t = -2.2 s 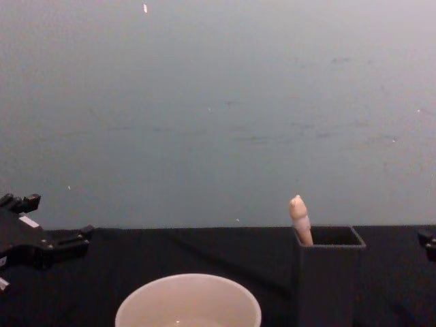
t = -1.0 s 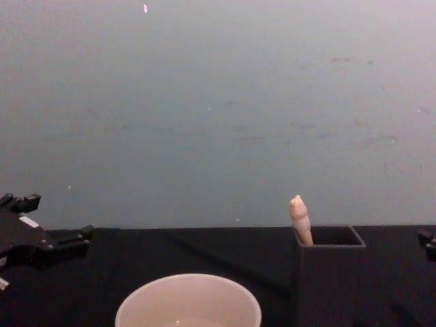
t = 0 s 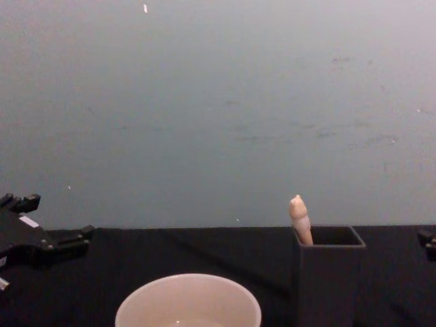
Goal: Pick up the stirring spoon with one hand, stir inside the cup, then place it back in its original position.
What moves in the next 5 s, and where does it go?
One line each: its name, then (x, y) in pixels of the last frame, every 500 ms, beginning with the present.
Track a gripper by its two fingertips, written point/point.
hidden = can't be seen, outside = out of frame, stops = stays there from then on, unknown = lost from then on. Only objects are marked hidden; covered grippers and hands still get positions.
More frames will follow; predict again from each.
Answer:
metal spoon with beige handle: (313, 260) (313, 260) (313, 260) (313, 260) (313, 260) (313, 260) (313, 260) (315, 260) (317, 257) (324, 214) (322, 139)
robot's right gripper: (425, 237)/outside (413, 213)/outside (375, 181)/(425, 161) (310, 217)/(356, 192) (283, 219)/(328, 195) (273, 224)/(317, 199) (276, 221)/(314, 200) (286, 215)/(305, 205) (292, 213)/(302, 207) (304, 169)/(316, 165) (325, 58)/(338, 57)

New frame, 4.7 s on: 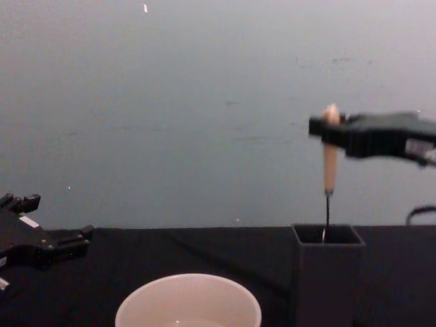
metal spoon with beige handle: (329, 187) (317, 107) (239, 157) (199, 217) (195, 255) (206, 261) (214, 266) (192, 276) (174, 271) (199, 258) (187, 262)
robot's right gripper: (315, 127)/(327, 124) (313, 39)/(326, 38) (229, 79)/(242, 78) (190, 144)/(203, 141) (184, 195)/(197, 190) (193, 199)/(206, 194) (210, 198)/(222, 193) (181, 209)/(194, 203) (158, 205)/(172, 199) (187, 196)/(200, 191) (202, 208)/(214, 203)

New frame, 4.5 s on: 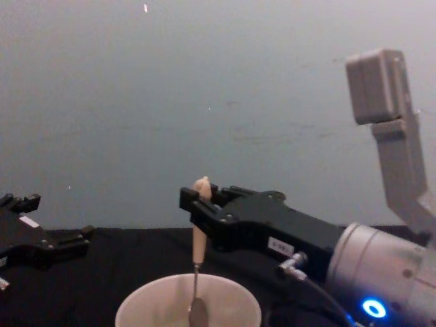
metal spoon with beige handle: (199, 258) (187, 262) (176, 267) (179, 262) (205, 255) (207, 273) (186, 270) (180, 260) (197, 245) (220, 191) (279, 114)
robot's right gripper: (187, 196)/(200, 191) (202, 208)/(214, 203) (169, 211)/(183, 206) (167, 198)/(180, 193) (197, 192)/(209, 188) (203, 203)/(216, 198) (167, 207)/(181, 201) (165, 194)/(179, 189) (190, 191)/(203, 186) (204, 124)/(218, 123) (283, 28)/(297, 29)

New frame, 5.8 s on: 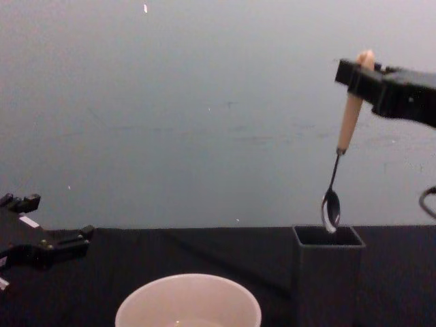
metal spoon with beige handle: (345, 141) (339, 168) (332, 218) (328, 258) (328, 258) (311, 259) stops
robot's right gripper: (346, 68)/(360, 67) (337, 100)/(351, 98) (327, 149)/(340, 147) (318, 194)/(331, 190) (318, 194)/(331, 190) (307, 196)/(339, 187) (296, 200)/(351, 183) (342, 129)/(399, 123) (384, 218)/outside (380, 257)/(435, 237) (378, 261)/(432, 240)

